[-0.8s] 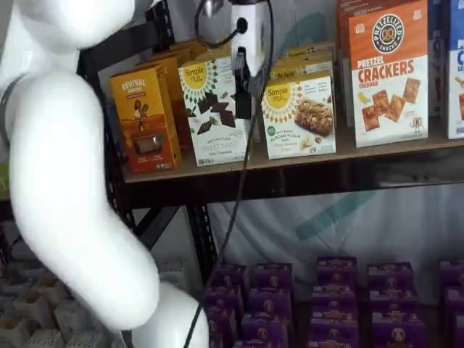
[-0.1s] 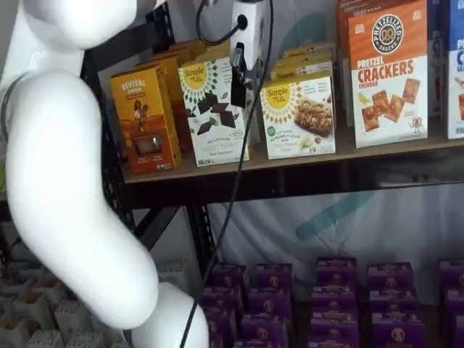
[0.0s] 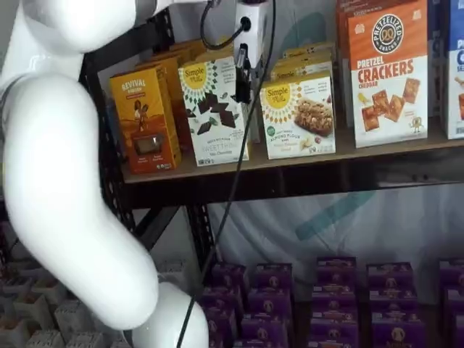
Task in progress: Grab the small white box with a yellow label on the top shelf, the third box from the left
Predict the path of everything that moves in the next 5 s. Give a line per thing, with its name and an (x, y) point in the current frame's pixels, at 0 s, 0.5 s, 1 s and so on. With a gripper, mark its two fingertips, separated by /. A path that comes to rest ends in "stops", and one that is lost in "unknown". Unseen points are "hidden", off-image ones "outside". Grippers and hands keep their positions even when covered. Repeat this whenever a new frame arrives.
small white box with yellow label: (298, 117) (298, 117) (298, 117) (298, 117) (298, 117) (297, 117) (297, 118) (297, 118) (294, 118) (284, 123) (273, 130)
gripper: (241, 101)/(252, 73) (259, 99)/(268, 71) (274, 109)/(281, 84) (281, 112)/(287, 94) (281, 112)/(286, 94) (281, 112)/(285, 99) (282, 112)/(286, 100) (282, 112)/(285, 101) (283, 112)/(285, 104) (273, 113)/(275, 106) (255, 122)/(259, 115)

